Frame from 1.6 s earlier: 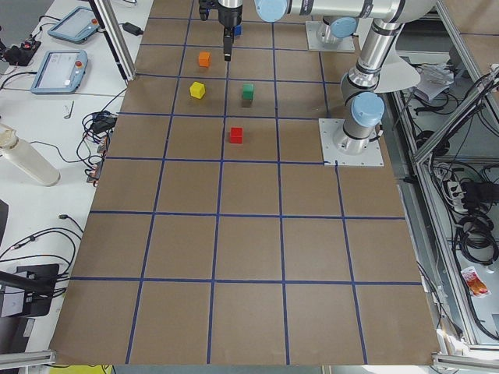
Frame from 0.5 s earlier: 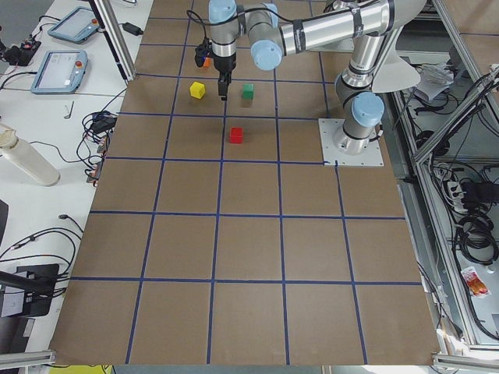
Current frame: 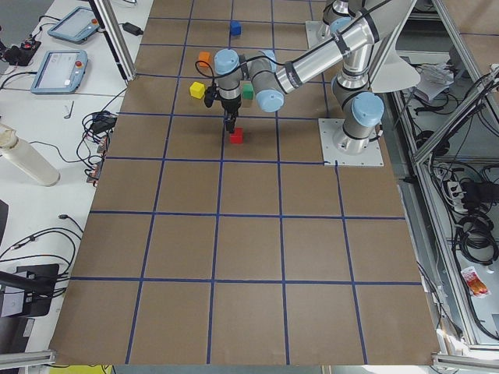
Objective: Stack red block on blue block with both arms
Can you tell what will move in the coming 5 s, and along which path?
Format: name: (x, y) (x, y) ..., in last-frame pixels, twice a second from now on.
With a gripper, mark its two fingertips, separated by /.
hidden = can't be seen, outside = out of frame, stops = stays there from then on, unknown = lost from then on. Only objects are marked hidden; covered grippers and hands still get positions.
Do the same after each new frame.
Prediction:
red block: (235, 135) (230, 121) (224, 108) (218, 94) (229, 66) (233, 65) (236, 66) stops
right gripper: (231, 132)/(231, 122) (226, 121)/(227, 111) (222, 110)/(222, 101) (218, 98)/(218, 91) (228, 69)/(230, 64) (232, 67)/(233, 62) (235, 69)/(236, 63) (231, 67)/(231, 60) (228, 66)/(228, 58) (231, 64)/(230, 58) (233, 63)/(232, 59)

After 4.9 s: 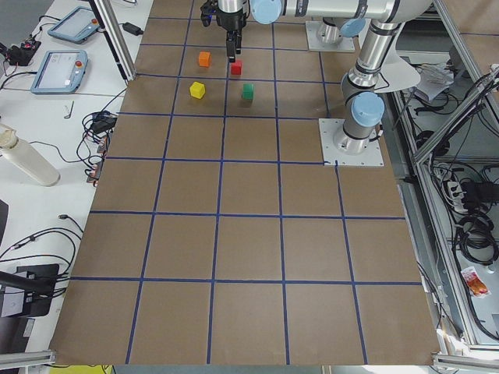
red block: (236, 67) (236, 67) (236, 67) (235, 56) (235, 44) hidden hidden hidden hidden hidden hidden
left gripper: (238, 54)/(238, 47) (236, 62)/(236, 55) (234, 71)/(235, 62) (234, 60)/(235, 53) (235, 46)/(235, 39) (235, 34)/(235, 28) (235, 23)/(235, 17) stops

